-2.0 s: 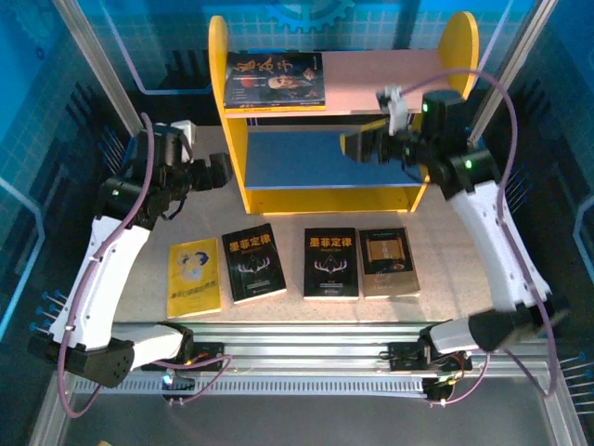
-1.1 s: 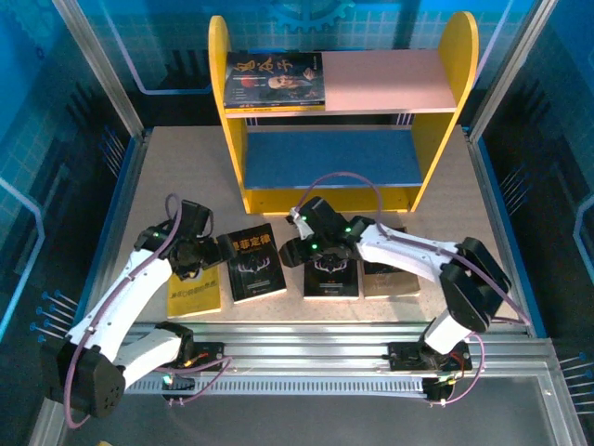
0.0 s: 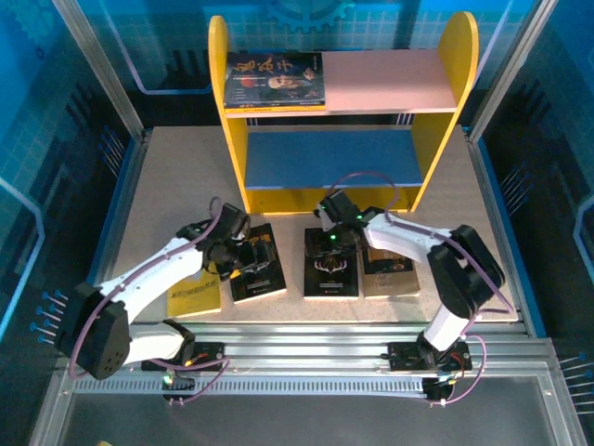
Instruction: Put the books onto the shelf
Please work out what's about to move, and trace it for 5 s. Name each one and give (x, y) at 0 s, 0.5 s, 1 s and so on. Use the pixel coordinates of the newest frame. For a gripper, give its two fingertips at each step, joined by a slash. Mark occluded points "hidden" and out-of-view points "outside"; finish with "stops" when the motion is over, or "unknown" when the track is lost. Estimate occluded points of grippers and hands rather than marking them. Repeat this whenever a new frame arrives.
black book with antler cover: (330, 263) (330, 263) (330, 263) (326, 263) (324, 262) (322, 261) (317, 261) (309, 260) (298, 260) (290, 265) (286, 267)
robot's left gripper: (240, 271)/(268, 260) (278, 261)/(306, 254) (294, 263)/(320, 258) (298, 267)/(324, 263) (298, 266)/(325, 262) (298, 262)/(324, 256) (293, 266)/(318, 261) (287, 267)/(312, 262) (273, 268)/(300, 264) (263, 272)/(292, 267) (259, 272)/(289, 267)
robot's right gripper: (309, 250)/(323, 248) (342, 259)/(357, 258) (345, 262)/(358, 262) (341, 263)/(353, 263) (339, 263)/(348, 264) (336, 262)/(344, 262) (332, 260)/(340, 261) (323, 256)/(331, 257) (310, 257)/(316, 257) (304, 262)/(311, 262) (302, 265)/(309, 265)

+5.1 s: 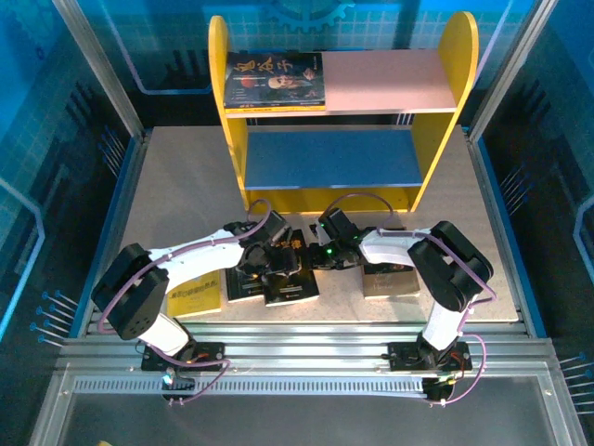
black book with antler cover: (286, 268) (291, 265) (291, 262) (292, 259) (292, 237) (290, 125) (311, 61) (314, 35) (315, 32) (310, 35) (316, 61)
robot's left gripper: (259, 272)/(288, 267) (269, 262)/(294, 257) (274, 262)/(290, 260) (282, 254)/(286, 254) (282, 234)/(286, 235) (277, 127)/(282, 129) (307, 52)/(312, 53) (292, 18)/(296, 18) (299, 28)/(302, 27) (279, 33)/(289, 32) (216, 82)/(240, 77)
robot's right gripper: (302, 265)/(309, 265) (303, 265)/(309, 265) (303, 265)/(310, 265) (304, 267)/(314, 267) (321, 247)/(334, 247) (343, 212)/(359, 209) (331, 164)/(345, 157) (321, 115)/(334, 106) (319, 84)/(323, 83) (324, 82)/(324, 82) (340, 111)/(342, 110)

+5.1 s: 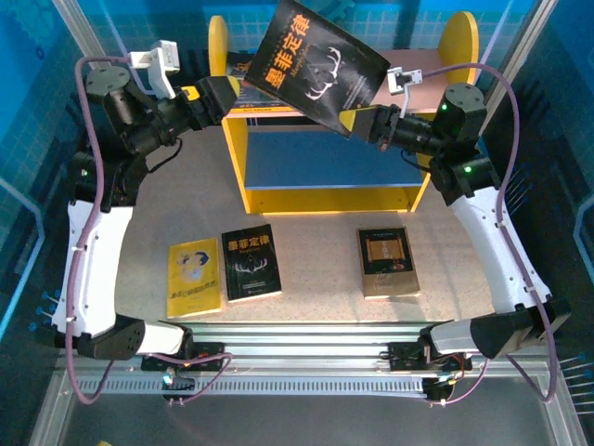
black book with antler cover: (317, 67) (311, 102) (307, 110) (304, 108) (305, 104) (306, 92) (306, 81) (299, 75) (290, 70) (287, 63) (275, 62)
robot's left gripper: (214, 89)/(236, 83) (239, 104)/(249, 101) (243, 106)/(251, 104) (251, 112)/(254, 112) (254, 110)/(255, 111) (260, 106)/(261, 106) (253, 93)/(253, 93) (247, 86)/(248, 87) (218, 85)/(226, 82) (196, 94)/(211, 86) (200, 99)/(217, 90)
robot's right gripper: (343, 116)/(344, 115) (342, 144)/(344, 142) (341, 150)/(341, 149) (340, 149)/(340, 148) (340, 149)/(340, 148) (343, 140)/(345, 138) (350, 128)/(357, 126) (346, 109)/(347, 109) (339, 102)/(340, 102) (332, 94)/(333, 95) (318, 92)/(319, 93)

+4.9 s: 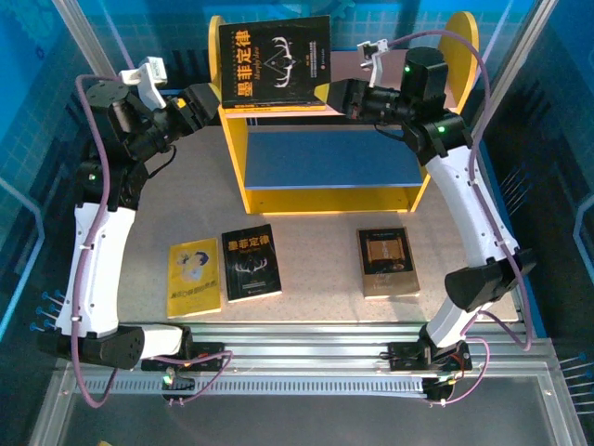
black book with antler cover: (276, 62) (273, 61) (272, 60) (273, 61) (275, 69) (276, 74) stops
robot's left gripper: (200, 99)/(216, 90) (202, 100)/(219, 91) (201, 100)/(219, 91) (201, 100)/(219, 92) (200, 101)/(218, 92) (199, 102)/(217, 94) (197, 102)/(215, 93) (217, 107)/(236, 100) (239, 104)/(259, 98) (242, 102)/(262, 95) (244, 101)/(265, 94)
robot's right gripper: (319, 92)/(321, 92) (315, 92)/(317, 92) (314, 90)/(316, 90) (311, 83)/(316, 84) (307, 82)/(316, 83) (308, 89)/(322, 88) (309, 96)/(328, 94) (318, 93)/(340, 92) (313, 89)/(332, 88) (313, 86)/(331, 86) (312, 84)/(330, 83)

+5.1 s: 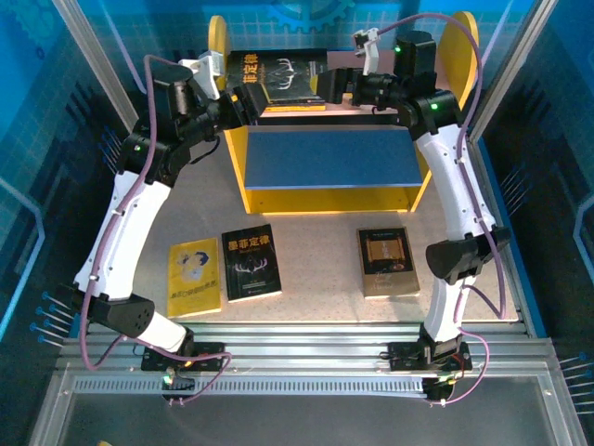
robot's left gripper: (244, 99)/(265, 93) (244, 98)/(265, 92) (243, 97)/(264, 91) (241, 97)/(263, 91) (240, 97)/(262, 91) (240, 97)/(262, 91) (239, 97)/(262, 91) (237, 95)/(260, 88) (219, 89)/(244, 82) (215, 89)/(239, 82) (215, 93)/(240, 85)

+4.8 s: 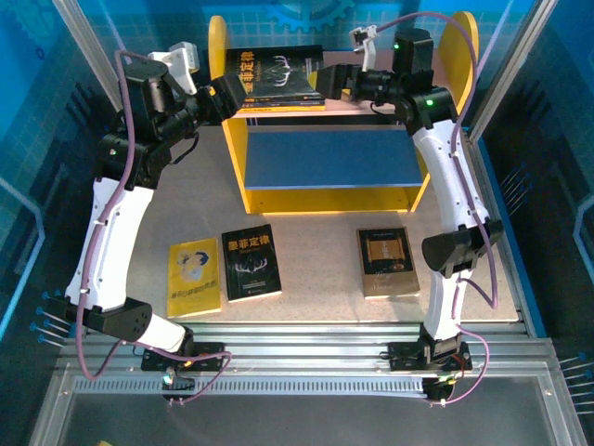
robot's left gripper: (215, 91)/(240, 84) (214, 94)/(239, 87) (214, 95)/(238, 88) (214, 96)/(239, 89) (200, 122)/(227, 117) (198, 190)/(223, 183) (228, 243)/(247, 234) (265, 255)/(285, 249) (286, 265)/(306, 261) (294, 265)/(314, 262) (296, 263)/(316, 260)
robot's right gripper: (310, 80)/(326, 79) (315, 91)/(331, 89) (313, 96)/(326, 92) (312, 97)/(325, 93) (326, 98)/(342, 91) (361, 177)/(387, 172) (389, 225)/(415, 234) (396, 248)/(418, 260) (391, 254)/(410, 265) (385, 253)/(403, 264) (398, 250)/(416, 262)

